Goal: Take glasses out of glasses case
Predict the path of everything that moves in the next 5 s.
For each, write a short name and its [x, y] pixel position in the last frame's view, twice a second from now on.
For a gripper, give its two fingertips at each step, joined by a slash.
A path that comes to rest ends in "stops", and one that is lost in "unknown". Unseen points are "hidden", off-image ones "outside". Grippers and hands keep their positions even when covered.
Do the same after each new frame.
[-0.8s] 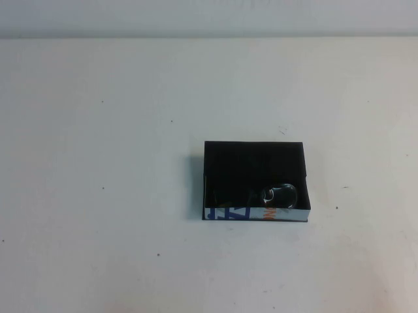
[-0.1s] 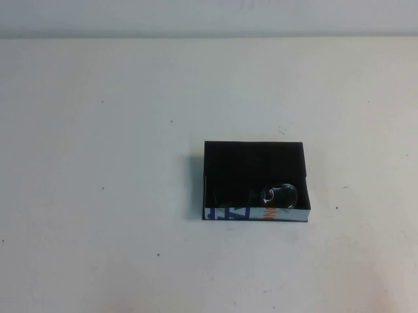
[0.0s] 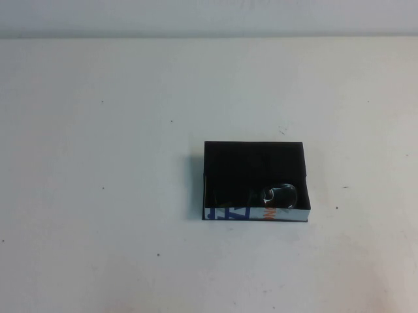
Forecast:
black-framed glasses: [256, 197] [256, 197] [256, 197] [256, 197] [256, 199] [257, 201] [258, 204] [260, 195] [262, 182] [306, 194] [379, 220]
robot's right gripper: outside outside outside outside [328, 160]/[328, 160] [273, 186]/[273, 186] [255, 197]/[256, 183] [254, 207]/[255, 193] [252, 206]/[253, 201] [303, 115]/[306, 113] [376, 213]/[380, 213]

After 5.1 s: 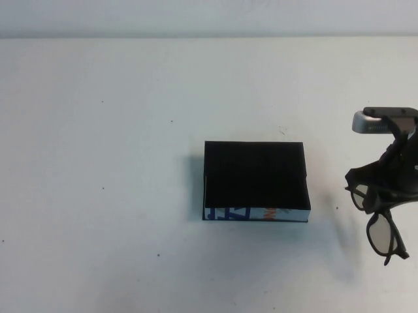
black-framed glasses: [376, 221] [361, 222] [360, 218] stops
robot's right gripper: [373, 215]/[377, 215] [357, 214]/[373, 214] [410, 126]/[414, 126] outside outside outside outside stops

